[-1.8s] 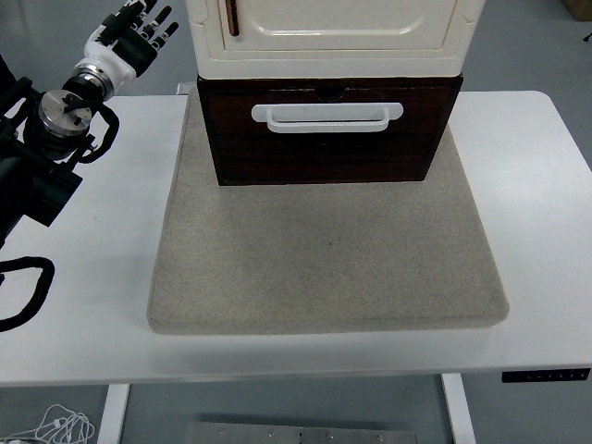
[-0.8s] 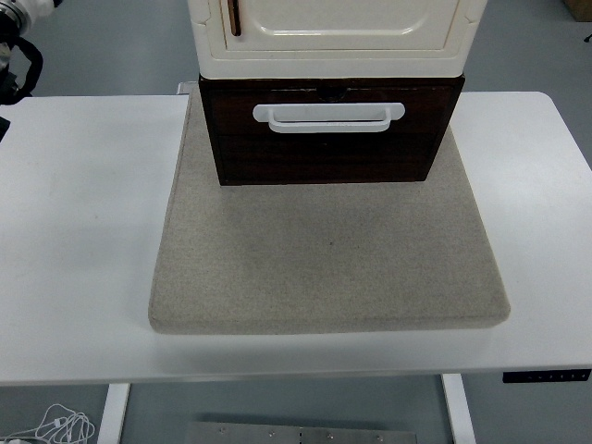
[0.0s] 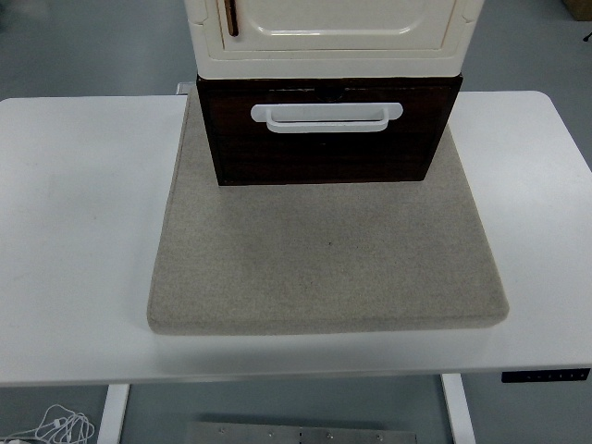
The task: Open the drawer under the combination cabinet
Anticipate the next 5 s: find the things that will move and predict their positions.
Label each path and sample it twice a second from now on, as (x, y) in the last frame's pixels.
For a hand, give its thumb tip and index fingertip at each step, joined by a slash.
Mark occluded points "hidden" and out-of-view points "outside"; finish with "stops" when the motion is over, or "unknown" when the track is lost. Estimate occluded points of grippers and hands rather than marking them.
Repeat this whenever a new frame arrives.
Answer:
black and white robot hand: outside outside (405, 128)/(478, 22) (334, 154)/(402, 78) (314, 167)/(364, 102) (320, 173)/(353, 110) (324, 170)/(354, 109) (323, 169)/(352, 108) (324, 172)/(352, 111) (321, 176)/(351, 116) (321, 179)/(352, 120)

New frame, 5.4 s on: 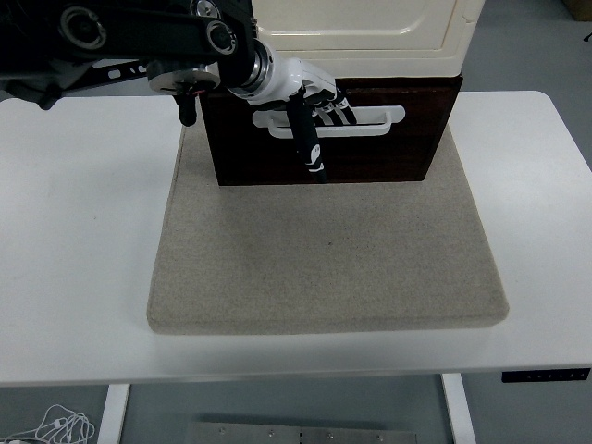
dark wooden drawer with white handle: (329, 115) (330, 118) (331, 122) (332, 126) (334, 130) stops
black and white robot hand: (323, 181)/(354, 123) (320, 189)/(357, 131) (319, 193)/(359, 136) (317, 199)/(361, 145) (317, 209)/(365, 157) (319, 208)/(368, 156) (330, 198)/(382, 144) (402, 118)/(452, 50) outside outside outside

